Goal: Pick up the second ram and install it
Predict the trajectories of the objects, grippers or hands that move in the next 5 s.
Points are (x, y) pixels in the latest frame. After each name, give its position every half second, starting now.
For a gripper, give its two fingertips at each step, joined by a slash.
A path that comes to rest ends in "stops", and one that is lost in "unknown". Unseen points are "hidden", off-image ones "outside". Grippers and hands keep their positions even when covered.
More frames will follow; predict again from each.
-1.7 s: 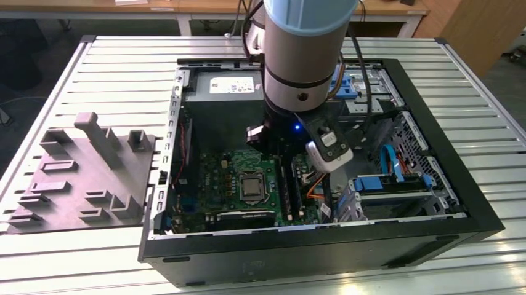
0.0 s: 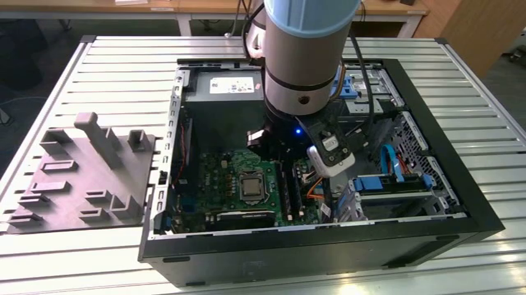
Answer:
gripper: (291, 171)/(286, 171) (291, 171)/(286, 171) (289, 171)/(289, 171) (289, 171)/(289, 171) (288, 166)/(288, 166) (287, 160)/(287, 160) (286, 158)/(286, 158) (286, 158)/(286, 158) (285, 156)/(285, 156) stops

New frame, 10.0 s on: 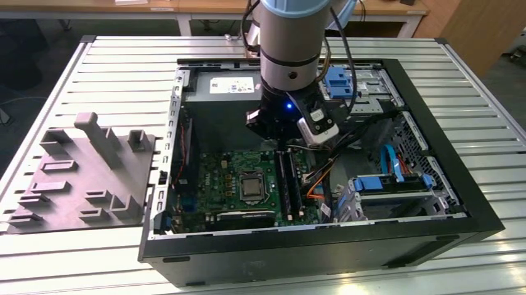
gripper: (283, 150)/(283, 150) (284, 151)/(283, 151) (284, 154)/(284, 154) (285, 159)/(285, 159) (285, 162)/(285, 162) (286, 166)/(286, 166) (287, 170)/(287, 170) (288, 176)/(288, 176) (289, 181)/(288, 181) (289, 185)/(289, 185) (290, 189)/(290, 189)

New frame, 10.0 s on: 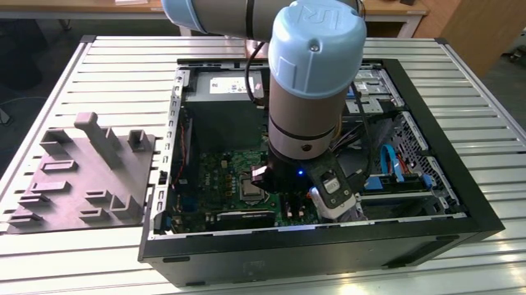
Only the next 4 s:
gripper: (291, 202)/(291, 202) (291, 202)/(291, 202) (291, 201)/(291, 201) (292, 196)/(292, 196) (293, 192)/(293, 192) (293, 192)/(293, 192) (292, 184)/(292, 184) (291, 177)/(291, 177) (290, 175)/(290, 175)

